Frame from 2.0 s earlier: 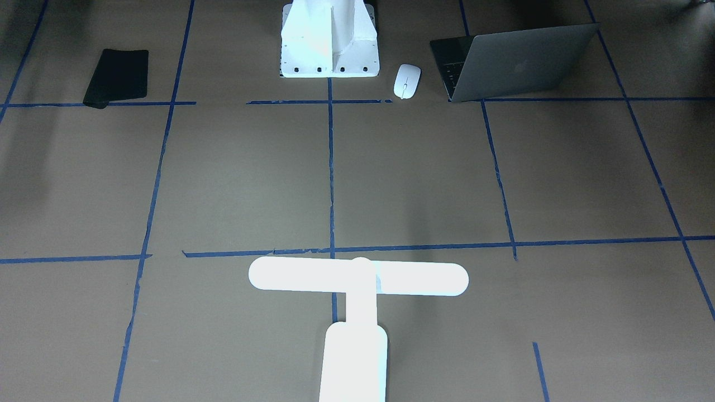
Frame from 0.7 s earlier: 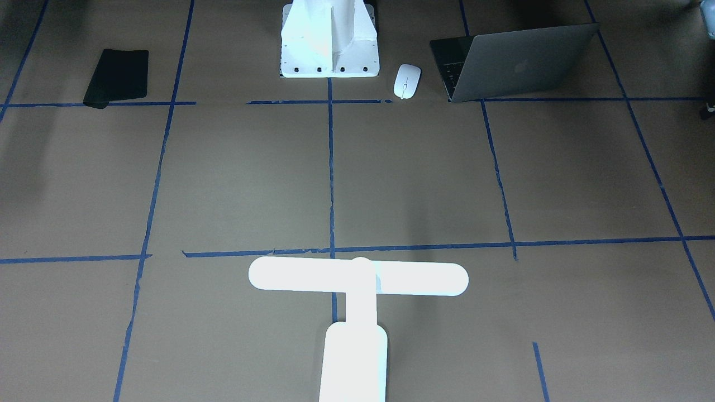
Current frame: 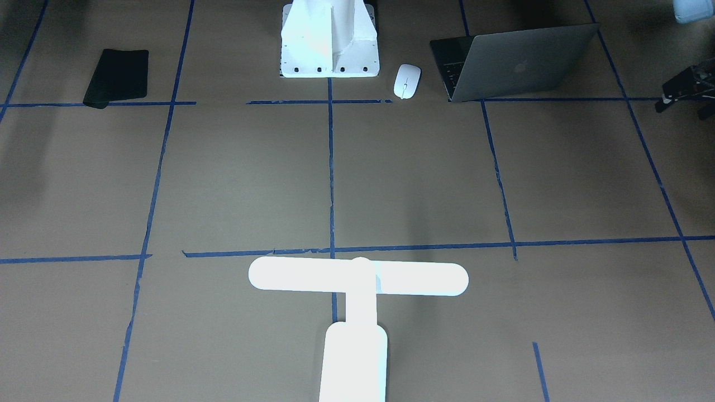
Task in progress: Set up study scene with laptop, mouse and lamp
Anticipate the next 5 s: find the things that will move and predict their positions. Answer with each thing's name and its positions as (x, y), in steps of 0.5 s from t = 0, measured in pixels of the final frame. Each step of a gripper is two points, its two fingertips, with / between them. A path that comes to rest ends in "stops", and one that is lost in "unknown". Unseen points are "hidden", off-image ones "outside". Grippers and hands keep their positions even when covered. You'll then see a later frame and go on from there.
grey laptop: (511, 65) (511, 65) (511, 65) (511, 65) (511, 65) (511, 65) (511, 65) (511, 65) (513, 62) (517, 67) (521, 82)
robot's left gripper: (699, 117)/(659, 110) (633, 85)/(600, 92) (588, 35)/(564, 54) (574, 16)/(562, 44) (568, 6)/(563, 37) (549, 12)/(544, 44) (530, 15)/(529, 48) (522, 23)/(525, 52) (523, 36)/(524, 44) (532, 48)/(533, 49) (528, 85)/(529, 87)

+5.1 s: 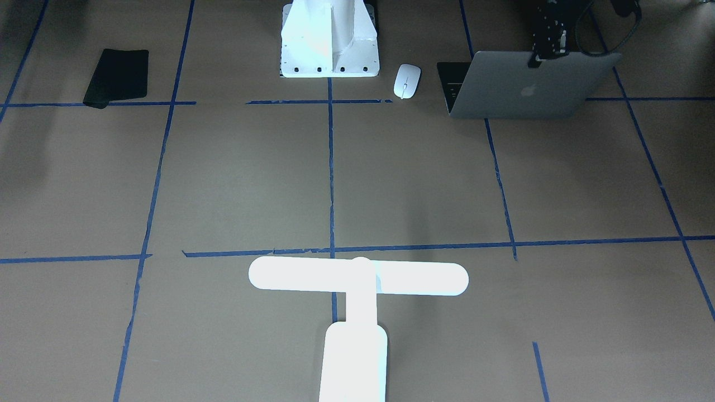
grey laptop: (522, 85) (482, 154) (432, 188) (376, 204) (353, 211) stops
robot's left gripper: (524, 99)/(525, 101) (473, 159)/(473, 161) (403, 184)/(403, 187) (349, 200)/(350, 203) (339, 210)/(339, 212) (340, 212)/(340, 215) (344, 217)/(345, 220) (349, 211)/(350, 234) (362, 176)/(363, 214) (388, 141)/(384, 177) (394, 127)/(383, 159)
robot's right gripper: outside outside outside outside outside outside outside outside outside (11, 116)/outside (59, 108)/(29, 104)

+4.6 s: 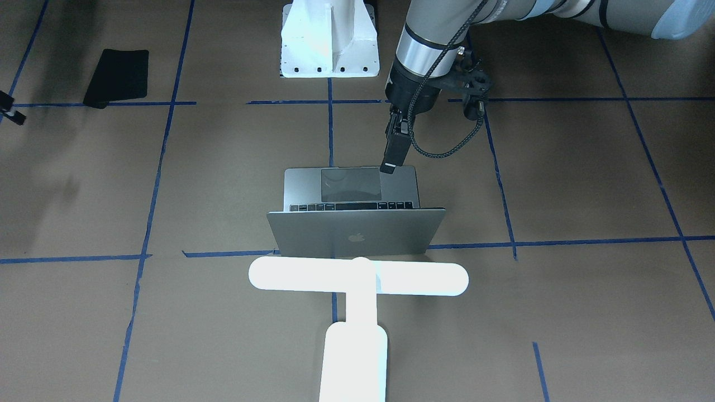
black mouse pad: (118, 76) (118, 76) (118, 76) (120, 76) (122, 75) (126, 75) (136, 76) (148, 87) (173, 136) (198, 185) (219, 228)
robot's left gripper: (390, 137)/(386, 172) (397, 124)/(383, 154) (423, 110)/(399, 132) (426, 110)/(401, 130) (426, 108)/(401, 128) (426, 108)/(401, 128) (427, 108)/(402, 128) (432, 108)/(407, 128) (441, 106)/(417, 127) stops
robot's right gripper: (25, 117)/outside (62, 104)/(31, 100) (84, 99)/(53, 93) (104, 97)/(75, 91) (104, 95)/(86, 92) (104, 92)/(97, 91) (111, 90)/(110, 90) (133, 109)/(132, 109) (164, 172)/(164, 172) (185, 235)/(184, 235) (192, 248)/(190, 247)

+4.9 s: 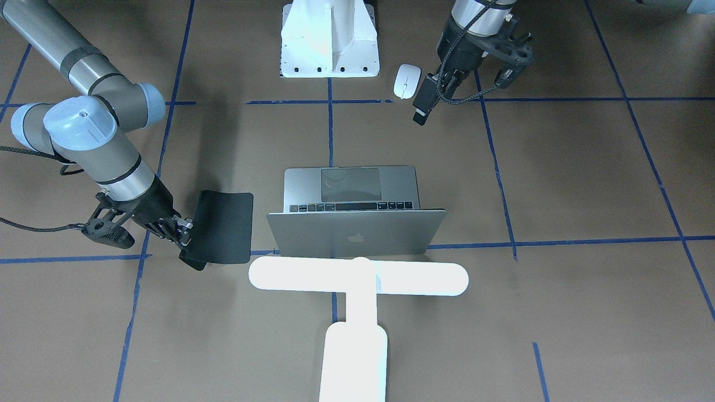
robot's left gripper: (443, 102)/(419, 123) (441, 101)/(417, 122) (432, 98)/(403, 114) (451, 81)/(414, 86) (446, 63)/(410, 61) (434, 59)/(399, 53) (435, 69)/(402, 59) (433, 75)/(402, 65) (426, 83)/(395, 73) stops
robot's right gripper: (191, 247)/(189, 247) (195, 248)/(178, 244) (149, 249)/(115, 241) (93, 245)/(57, 240) (69, 231)/(33, 227) (63, 224)/(28, 220) (58, 215)/(23, 212) (61, 214)/(26, 211) stops

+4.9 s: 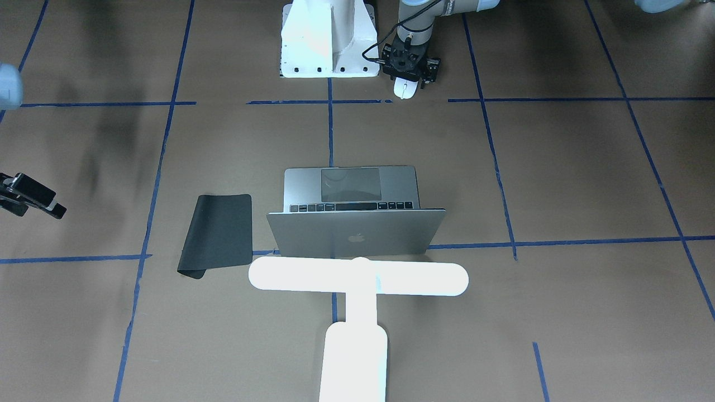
white computer mouse: (407, 80) (398, 82) (390, 83) (348, 102) (286, 132) (249, 156) (228, 175) (217, 197) (214, 216) (215, 221) (217, 226)
robot's left gripper: (422, 86)/(394, 78) (417, 86)/(397, 80) (401, 87)/(380, 80) (358, 105)/(335, 97) (297, 134)/(273, 129) (247, 170)/(220, 167) (234, 189)/(208, 186) (223, 206)/(196, 204) (229, 221)/(202, 218) (231, 222)/(200, 220) (230, 221)/(187, 218)
robot's right gripper: (62, 211)/(27, 208) (62, 210)/(27, 207) (60, 205)/(25, 203) (57, 204)/(22, 201) (53, 201)/(18, 198) stops

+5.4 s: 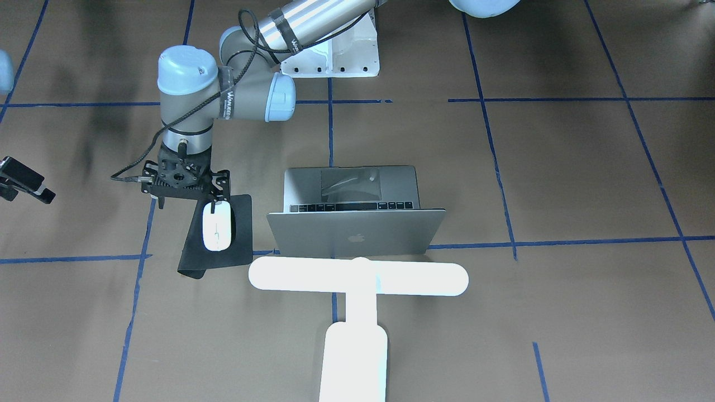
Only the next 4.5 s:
robot's left gripper: (211, 211)/(165, 206) (219, 187)/(172, 182) (294, 167)/(248, 159) (398, 169)/(356, 155) (538, 198)/(494, 181) (695, 196)/(642, 180) outside outside outside outside
robot's right gripper: (51, 196)/(16, 193) (34, 189)/(0, 186) (5, 182)/outside outside outside outside outside outside outside outside

